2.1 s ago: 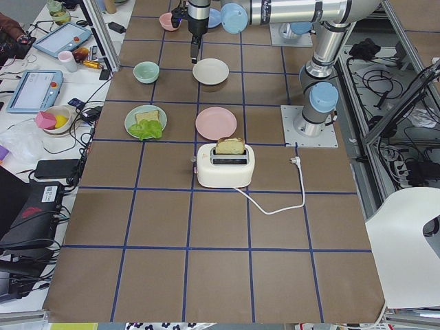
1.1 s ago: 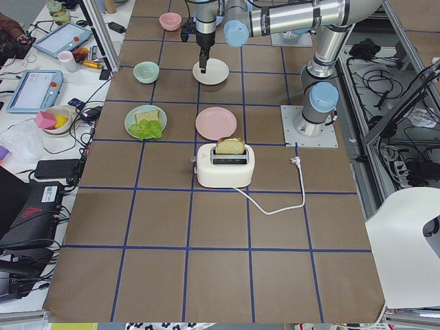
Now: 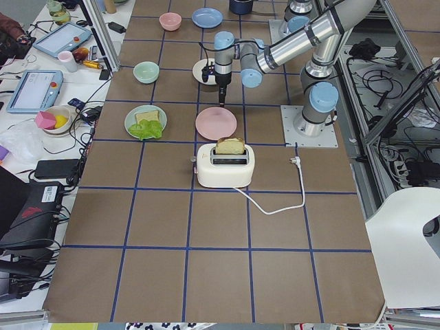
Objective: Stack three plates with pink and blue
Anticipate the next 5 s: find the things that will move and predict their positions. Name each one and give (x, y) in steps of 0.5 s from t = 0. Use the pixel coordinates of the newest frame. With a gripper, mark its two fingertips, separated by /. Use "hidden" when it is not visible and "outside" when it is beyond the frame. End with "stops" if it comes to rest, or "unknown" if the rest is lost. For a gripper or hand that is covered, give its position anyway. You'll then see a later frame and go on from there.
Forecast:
pink plate: (216, 123) (216, 124) (216, 124) (215, 123) (208, 117) (201, 108) (198, 89) (204, 77) (209, 67) (212, 65) (212, 66)
blue plate: (207, 18) (207, 18) (207, 18) (207, 18) (207, 18) (207, 18) (203, 16) (202, 9) (201, 6) (199, 10) (197, 14)
robot's left gripper: (223, 108)/(224, 98) (222, 112)/(223, 102) (217, 115)/(219, 107) (215, 117)/(217, 112) (212, 111)/(212, 110) (208, 94)/(208, 94) (209, 77)/(210, 77) (214, 65)/(215, 65) (220, 61)/(220, 60) stops
robot's right gripper: outside outside (201, 1)/outside (203, 9)/(201, 4) (203, 12)/(201, 7) (203, 12)/(202, 9) (202, 9)/(202, 8) outside outside (197, 5)/(196, 4) (196, 7)/(196, 7)

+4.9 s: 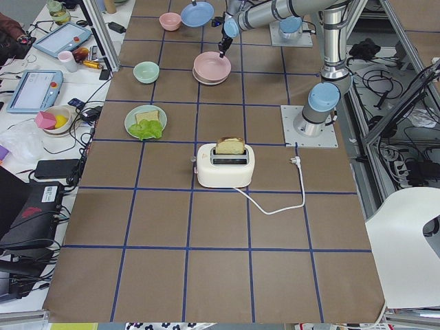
blue plate: (197, 14) (197, 14) (197, 14) (196, 15) (195, 20) (195, 27) (198, 36) (202, 46) (206, 56) (209, 65) (211, 69)
robot's left gripper: (222, 58)/(222, 58) (222, 60)/(222, 60) (222, 60)/(222, 60) (216, 55)/(222, 51) (215, 42)/(222, 38) (209, 35)/(216, 29) (199, 40)/(207, 32) (195, 54)/(201, 43) (196, 57)/(202, 44) (201, 57)/(206, 44) (202, 58)/(207, 44)
robot's right gripper: (196, 7)/(196, 7) (196, 7)/(196, 7) (195, 7)/(195, 7) (195, 8)/(195, 8) (195, 13)/(195, 13) (196, 19)/(196, 19) (197, 27)/(197, 26) (202, 37)/(202, 37) (209, 49)/(209, 49) (210, 56)/(210, 55) (207, 55)/(207, 50)

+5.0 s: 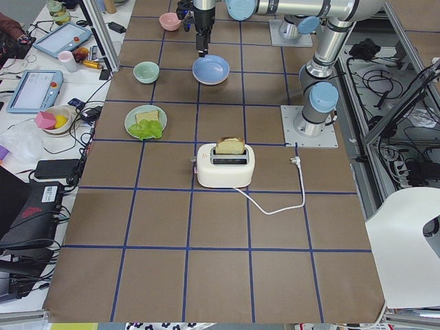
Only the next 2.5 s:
robot's right gripper: (207, 55)/(207, 50) (197, 34)/(198, 25) outside outside outside outside

